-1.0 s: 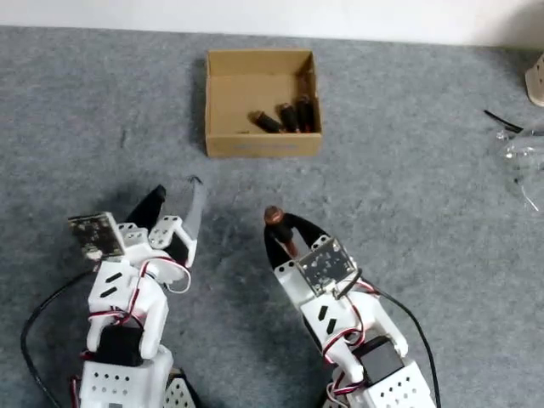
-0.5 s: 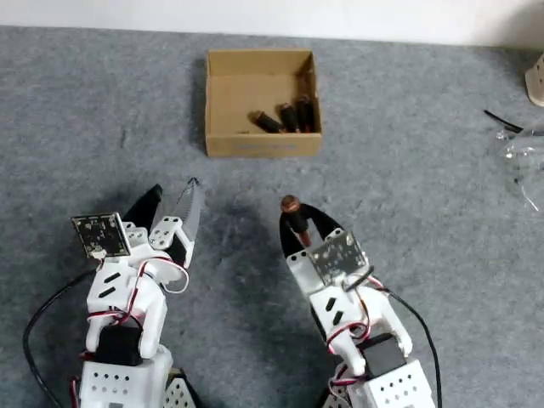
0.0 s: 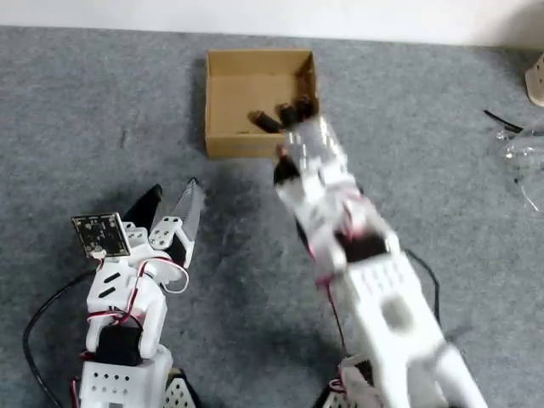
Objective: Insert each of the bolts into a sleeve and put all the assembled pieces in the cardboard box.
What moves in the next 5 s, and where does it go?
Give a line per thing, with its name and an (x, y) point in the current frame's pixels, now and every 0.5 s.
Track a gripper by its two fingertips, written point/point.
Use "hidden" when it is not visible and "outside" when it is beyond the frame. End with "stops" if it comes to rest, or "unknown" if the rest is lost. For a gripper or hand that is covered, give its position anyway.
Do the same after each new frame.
copper bolt in black sleeve: (289, 165) (293, 131) (297, 105) (296, 108) (296, 114) stops
left gripper: (158, 184)/(194, 178) (157, 182)/(193, 176) (156, 180)/(193, 174) (156, 179)/(193, 173) (156, 179)/(193, 173) (156, 179)/(193, 173) (158, 179)/(194, 174) (164, 180)/(200, 176) (165, 180)/(201, 177) (165, 196)/(201, 192) (166, 236)/(201, 232)
right gripper: (278, 163)/(296, 155) (284, 131)/(302, 124) (289, 105)/(307, 100) (288, 108)/(307, 103) (288, 109)/(310, 103) (294, 99)/(318, 94) (304, 66)/(341, 64) (348, 48)/(401, 48) (376, 142)/(443, 132) (386, 226)/(447, 214) (383, 226)/(435, 221)

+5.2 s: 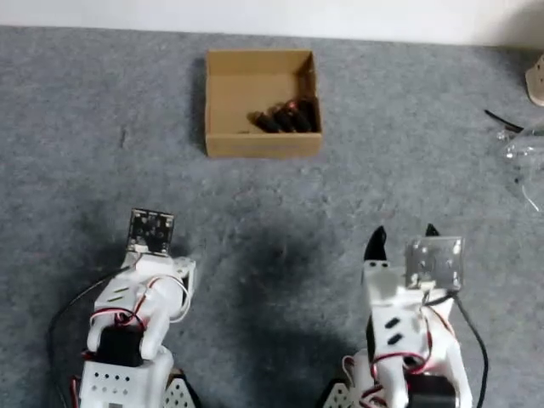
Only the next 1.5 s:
left gripper: (166, 252)/(201, 247) (166, 269)/(202, 270) (166, 283)/(202, 287) (166, 283)/(202, 287)
right gripper: (382, 226)/(430, 224) (380, 241)/(424, 244) (376, 254)/(416, 261) (362, 263)/(402, 265)

